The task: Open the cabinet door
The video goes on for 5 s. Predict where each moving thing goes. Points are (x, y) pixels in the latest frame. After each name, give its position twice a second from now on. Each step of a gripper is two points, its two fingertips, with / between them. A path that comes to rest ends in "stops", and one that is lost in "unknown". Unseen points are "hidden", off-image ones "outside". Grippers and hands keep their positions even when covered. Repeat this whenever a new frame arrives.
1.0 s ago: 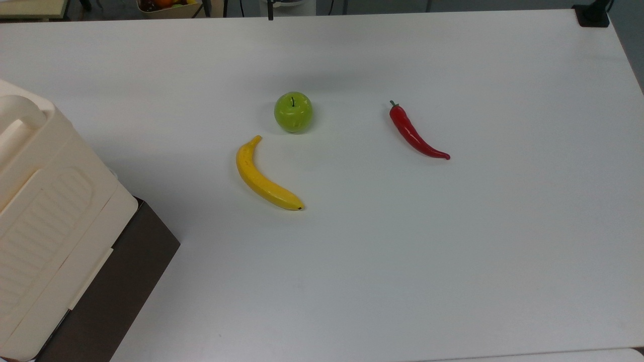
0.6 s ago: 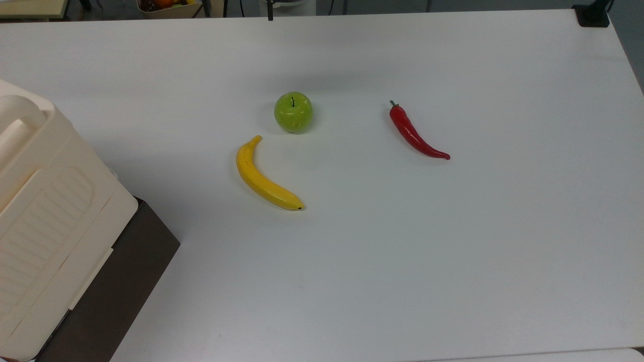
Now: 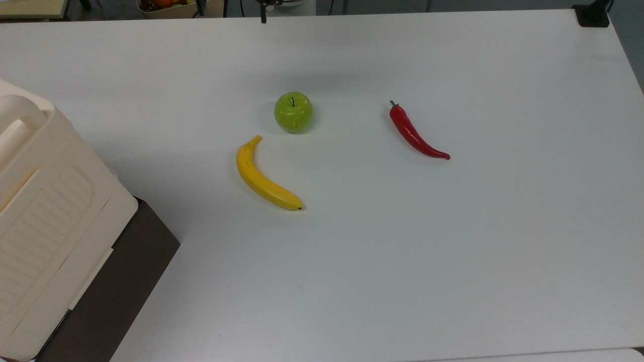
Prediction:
cream plastic cabinet door: (40, 116) (40, 116) (40, 116) (40, 116) (40, 116) (40, 116) (42, 114) (44, 110) (47, 102) (50, 95) (51, 91)
gripper: (206, 15)/(262, 22) (156, 30)/(210, 48) (84, 72)/(137, 95) (53, 109)/(108, 131) (60, 132)/(96, 146) (68, 138)/(88, 146) (77, 142)/(86, 145) (89, 127)/(98, 130) (98, 104)/(123, 114) (67, 53)/(118, 73) (33, 30)/(97, 54)

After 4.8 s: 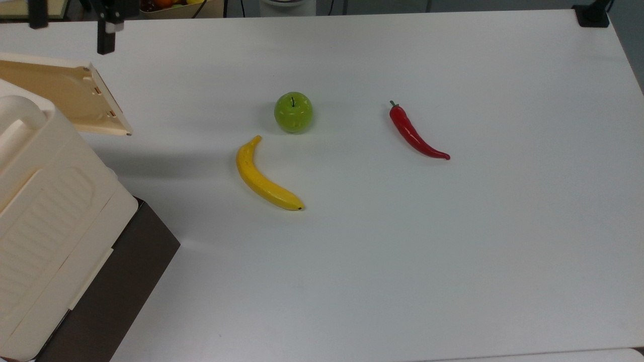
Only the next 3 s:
cream plastic cabinet door: (50, 93) (51, 90) (52, 77) (47, 50) (31, 28) (13, 19) (3, 15)
gripper: (43, 31)/(103, 54) (39, 51)/(104, 75) (55, 64)/(116, 88) (72, 40)/(132, 62) (88, 21)/(148, 38) (173, 42)/(232, 51) (232, 27)/(287, 34)

